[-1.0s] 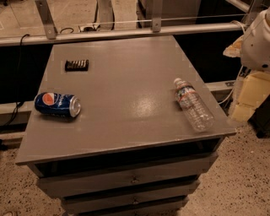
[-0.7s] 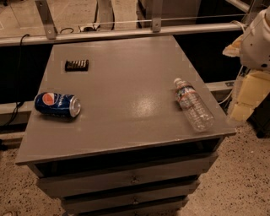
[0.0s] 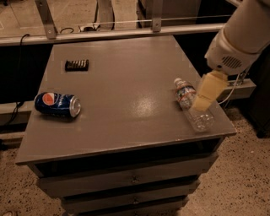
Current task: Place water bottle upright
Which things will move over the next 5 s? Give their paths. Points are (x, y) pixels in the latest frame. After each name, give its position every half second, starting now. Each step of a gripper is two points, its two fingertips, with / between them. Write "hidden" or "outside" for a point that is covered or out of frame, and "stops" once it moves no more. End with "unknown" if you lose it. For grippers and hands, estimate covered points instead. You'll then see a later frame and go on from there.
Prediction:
clear plastic water bottle: (194, 105) (194, 105) (194, 105) (194, 105) (194, 105) (194, 103) (195, 95) (188, 71) (180, 55) (179, 52) (181, 55)
robot gripper with yellow fingers: (192, 113)/(207, 59) (181, 111)/(202, 69) (170, 108)/(198, 79) (168, 107)/(197, 84) (166, 106)/(195, 89) (171, 104)/(191, 90) (176, 97)/(191, 85) (167, 69)/(182, 58) (161, 51)/(175, 38) (161, 47)/(174, 34) (165, 51)/(176, 37)

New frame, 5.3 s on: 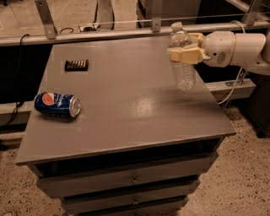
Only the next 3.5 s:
clear plastic water bottle: (182, 57) (186, 61) (187, 65) (188, 67) (189, 70) stops
robot gripper with yellow fingers: (168, 54)/(178, 39) (174, 57)/(183, 43) (177, 59)/(186, 46) (178, 63)/(187, 49) (179, 66)/(189, 51) (179, 72)/(190, 52) (184, 83)/(192, 48) (194, 91)/(197, 43)

